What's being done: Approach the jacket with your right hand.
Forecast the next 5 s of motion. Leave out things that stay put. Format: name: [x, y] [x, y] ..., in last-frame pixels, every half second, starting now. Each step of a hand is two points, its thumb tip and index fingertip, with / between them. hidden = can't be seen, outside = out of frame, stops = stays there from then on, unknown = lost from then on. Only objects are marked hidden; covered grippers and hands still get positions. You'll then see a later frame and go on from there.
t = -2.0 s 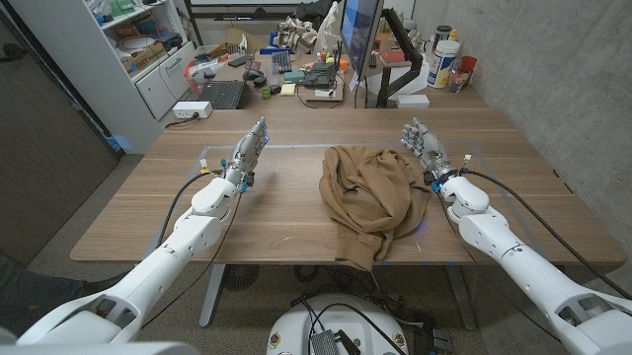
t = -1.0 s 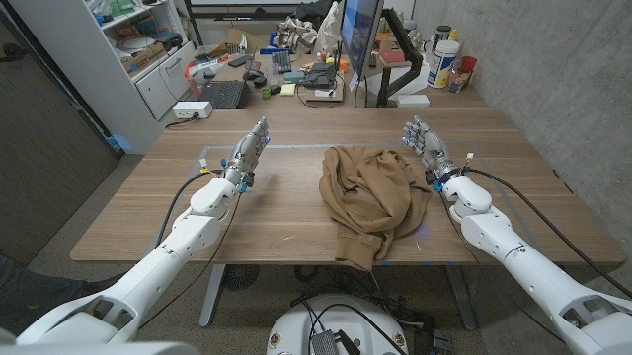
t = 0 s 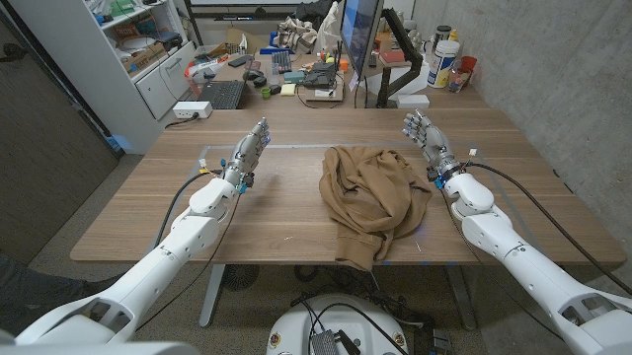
right robot hand: [418, 120]/[417, 110] [418, 117]/[417, 107] [419, 114]/[418, 104] [419, 111]/[418, 101] [416, 107]/[415, 97] [413, 105]/[411, 95] [409, 103]/[404, 93] [405, 100]/[398, 88] [402, 97]/[393, 82] [399, 95]/[388, 80] [397, 95]/[383, 79]

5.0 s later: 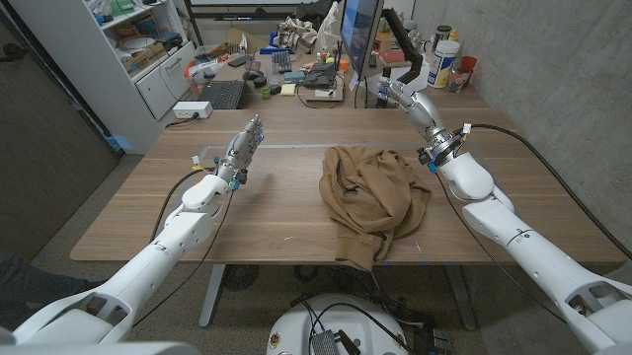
right robot hand: [397, 95]/[383, 79] [393, 93]/[378, 76] [388, 91]/[374, 74] [382, 90]/[370, 75] [373, 91]/[365, 77] [367, 96]/[360, 80] [361, 102]/[355, 84] [355, 108]/[350, 88] [351, 114]/[347, 93] [348, 120]/[344, 98] [345, 126]/[341, 103]

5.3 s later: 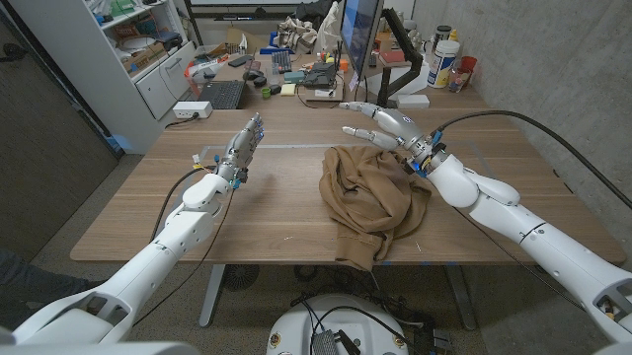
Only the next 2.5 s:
right robot hand: [343, 129]/[339, 106] [340, 135]/[337, 110] [338, 140]/[335, 115] [336, 146]/[334, 120] [335, 153]/[332, 128] [334, 160]/[332, 136]

